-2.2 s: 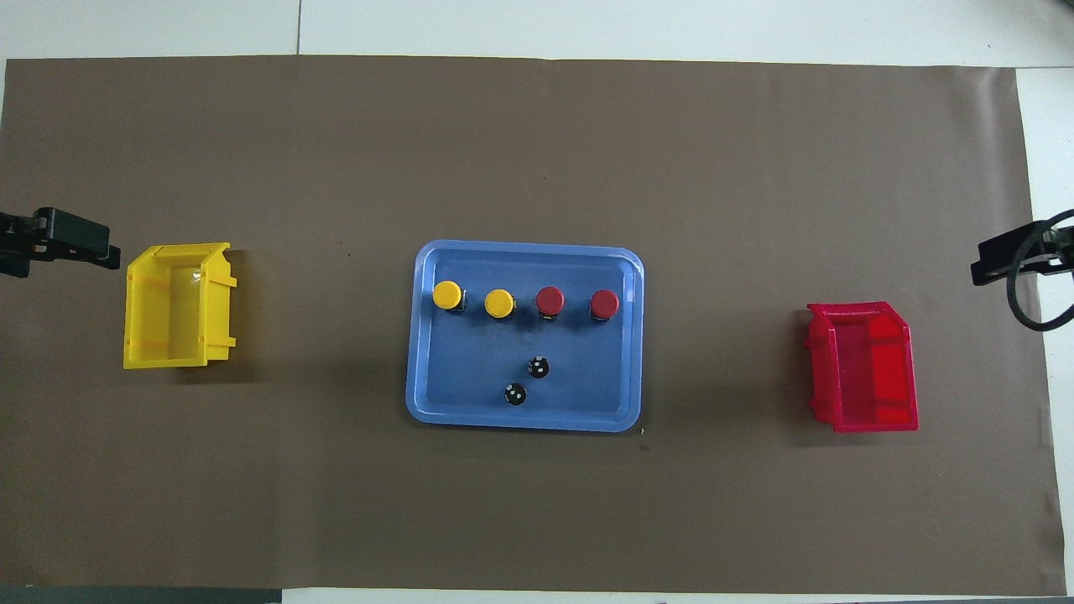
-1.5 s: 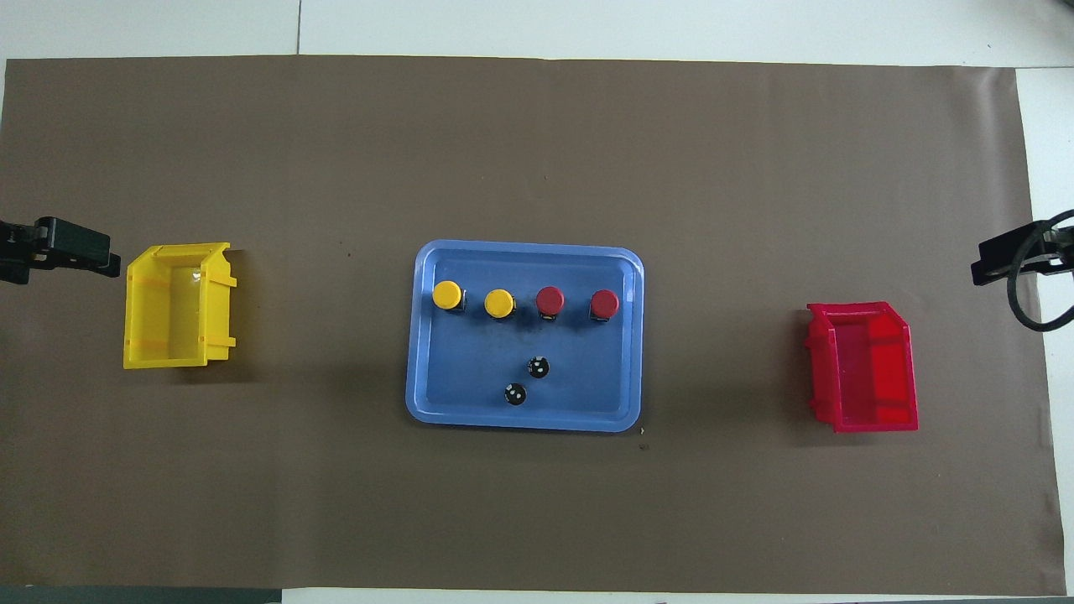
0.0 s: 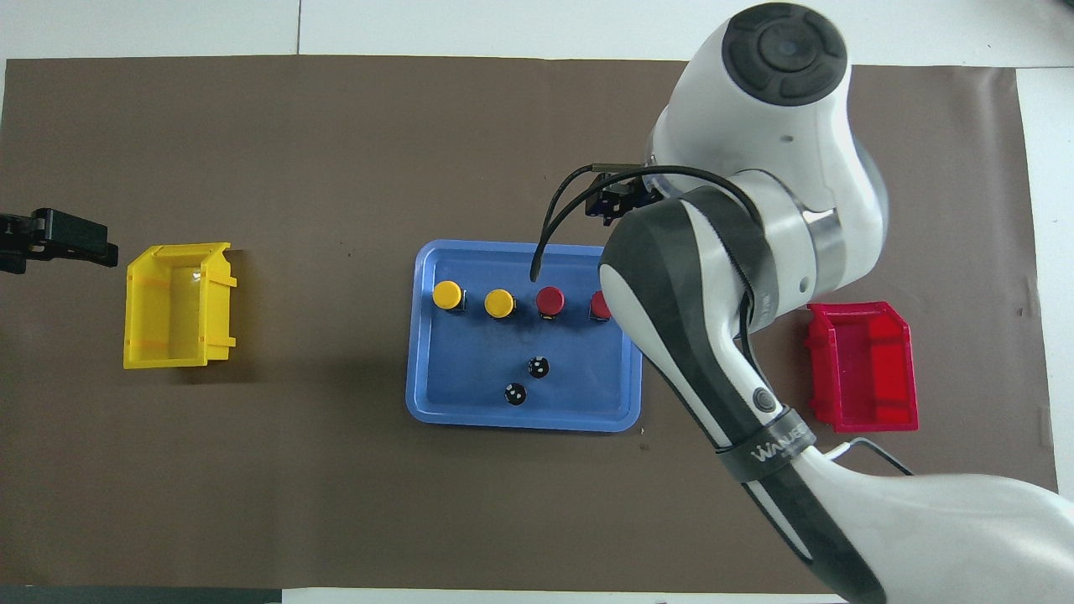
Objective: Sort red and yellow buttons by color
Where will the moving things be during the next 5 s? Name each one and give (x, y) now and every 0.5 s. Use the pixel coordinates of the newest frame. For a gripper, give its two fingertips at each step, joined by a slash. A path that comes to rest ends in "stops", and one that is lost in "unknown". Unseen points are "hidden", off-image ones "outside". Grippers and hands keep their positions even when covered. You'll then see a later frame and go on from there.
red button: (604, 305) (604, 305) (604, 305) (604, 305) hidden hidden hidden (694, 281) (851, 284) hidden hidden
robot's left gripper: (105, 254)/(18, 262) (104, 253)/(17, 261) (104, 252)/(17, 260) (104, 252)/(16, 260) (103, 252)/(16, 260) (103, 252)/(16, 260) (103, 252)/(16, 260) (102, 251)/(15, 259) (231, 227)/(150, 239) (451, 265)/(386, 277) (459, 277)/(407, 287)
robot's right gripper: (681, 223)/(607, 217) (647, 284)/(581, 280) (640, 287)/(578, 285) (635, 289)/(579, 289) (618, 300)/(569, 302) (617, 302)/(576, 304) (612, 304)/(587, 306) (699, 269)/(672, 270) (894, 299)/(866, 302) (889, 352)/(863, 355) (889, 370)/(864, 373)

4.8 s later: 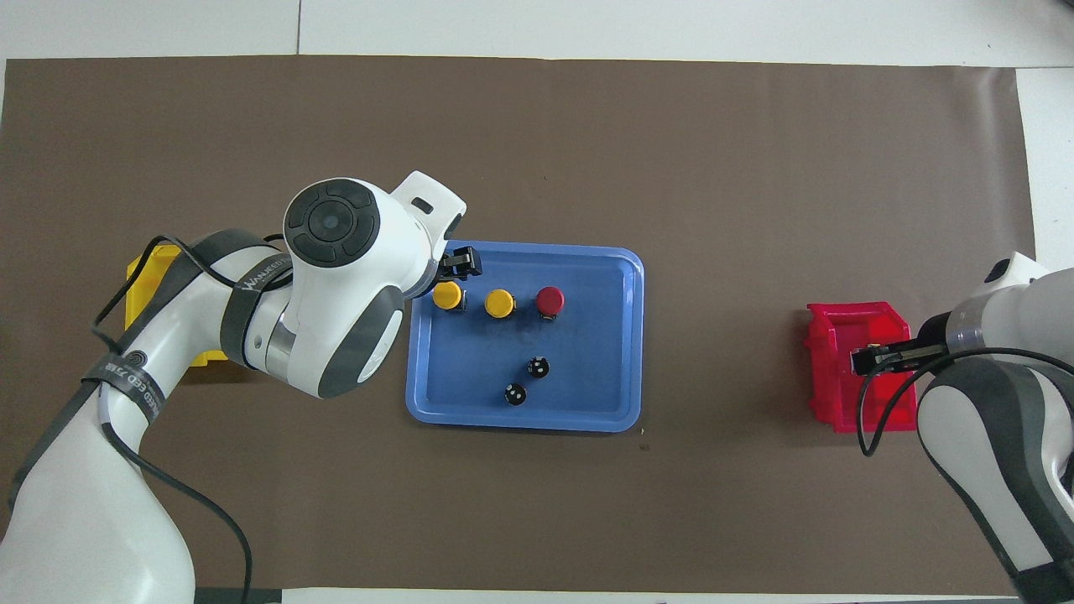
yellow button: (448, 295) (448, 295) (448, 295) (380, 280) (203, 261) (177, 298) (171, 320) stops
robot's left gripper: (457, 270)/(401, 281) (468, 286)/(418, 295) (458, 291)/(431, 296) (393, 268)/(363, 274) (194, 245)/(160, 249) (147, 294)/(115, 298) (176, 312)/(147, 316) (174, 322)/(143, 327) (170, 303)/(108, 312) (124, 276)/(43, 285) (104, 251)/(17, 252)
robot's right gripper: (891, 360)/(865, 364) (883, 376)/(859, 379) (875, 387)/(850, 390) (873, 388)/(847, 391) (881, 384)/(843, 389) (903, 351)/(859, 359) (796, 256)/(739, 261) (597, 237)/(545, 236) (580, 259)/(530, 257) (579, 287)/(531, 287) (576, 297)/(531, 297)

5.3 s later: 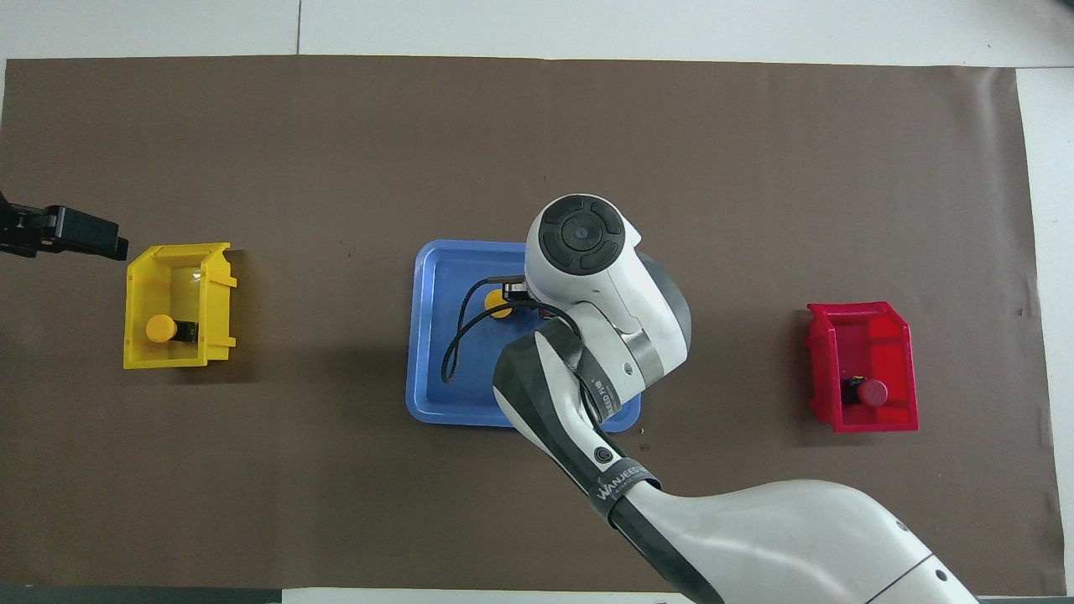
red button: hidden hidden (581, 282) (726, 284) (877, 305) (876, 331) (866, 342) (862, 348) stops
yellow button: (500, 304) (500, 304) (500, 304) (500, 304) (500, 304) (500, 304) hidden hidden (455, 273) (292, 236) (176, 237)
robot's left gripper: (115, 248)/(30, 246) (129, 235)/(45, 231) (141, 236)/(57, 231) (147, 231)/(64, 226) (374, 241)/(299, 245) (506, 270)/(443, 278) (522, 285)/(467, 294) (520, 295)/(477, 302) (494, 281)/(467, 287) (275, 213)/(244, 217) (147, 226)/(117, 226)
robot's right gripper: (574, 298)/(534, 297) (568, 295)/(531, 294) (562, 298)/(536, 298) (764, 264)/(732, 266) (923, 292)/(895, 297) (897, 326)/(871, 333) (881, 333)/(856, 339) (876, 338)/(852, 344) (871, 346)/(847, 351) (871, 346)/(845, 351) (898, 324)/(855, 335)

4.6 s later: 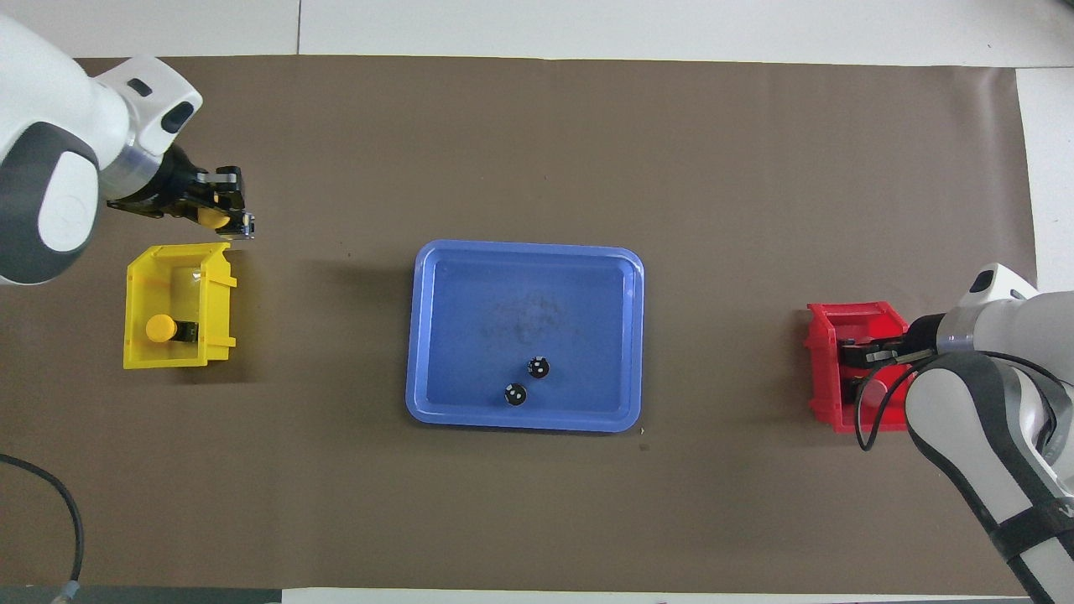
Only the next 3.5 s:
yellow button: (223, 220) (157, 244) (163, 261) (171, 271) stops
robot's left gripper: (207, 209)/(175, 212) (152, 234)/(122, 234) (165, 260)/(137, 260) (180, 269)/(153, 269) (166, 253)/(123, 252) (143, 228)/(73, 225) (123, 239)/(44, 222) (107, 224)/(23, 209)
robot's right gripper: (875, 344)/(841, 352) (914, 312)/(867, 325) (1012, 271)/(937, 285) outside/(1028, 251) outside/(1027, 260) stops

